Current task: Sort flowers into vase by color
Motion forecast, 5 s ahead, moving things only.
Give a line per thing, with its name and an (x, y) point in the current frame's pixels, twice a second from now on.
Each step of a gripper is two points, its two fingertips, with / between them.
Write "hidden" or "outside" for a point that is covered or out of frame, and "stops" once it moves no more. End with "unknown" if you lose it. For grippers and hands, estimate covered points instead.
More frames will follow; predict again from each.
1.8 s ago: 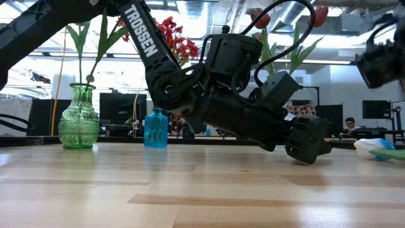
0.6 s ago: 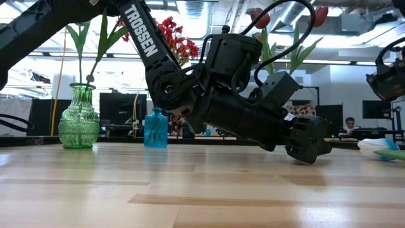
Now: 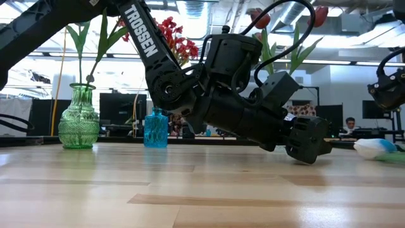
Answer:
blue and white tulip: (385, 151) (379, 152) (373, 149) (301, 104) (241, 27) (231, 41) (220, 37) (213, 32) (211, 29) (189, 18) (124, 15)
robot's left gripper: (307, 141)/(330, 149) (306, 130)/(330, 140) (304, 73)/(326, 74) (251, 9)/outside outside outside outside outside outside outside outside
robot's right gripper: outside outside outside (304, 112)/(304, 113) (237, 34)/(237, 35) outside outside outside outside outside outside

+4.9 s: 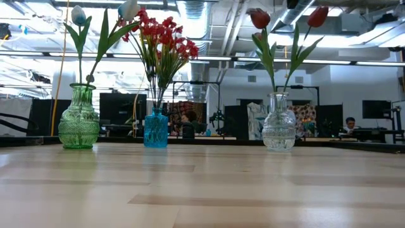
blue and white tulip: (131, 14) (97, 21) (89, 25) (89, 28) (87, 32) (84, 36) (82, 41) (88, 47) (90, 49) stops
robot's left gripper: outside outside outside outside outside outside (86, 0)/outside (61, 18)/(59, 11) (73, 10)/(72, 9) (101, 23)/(101, 23) (105, 22)/(105, 22)
robot's right gripper: outside outside outside outside outside outside outside outside outside (287, 1)/(286, 2) (302, 47)/(301, 48)

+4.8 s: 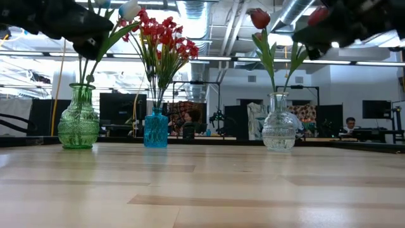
blue and white tulip: (104, 51) (104, 51) (105, 51) (105, 51) (105, 51) (105, 51) (98, 50) (91, 48) stops
robot's left gripper: (112, 27)/(112, 27) (98, 27)/(98, 27) (97, 43)/(97, 43) (97, 45)/(97, 45) (101, 47)/(101, 47) (101, 49)/(101, 49) (101, 52)/(101, 52) (103, 57)/(103, 57) stops
robot's right gripper: (291, 38)/(290, 39) (309, 40)/(308, 41) (316, 46)/(315, 46) (321, 55)/(320, 55) (327, 58)/(326, 59) (325, 61)/(324, 62) stops

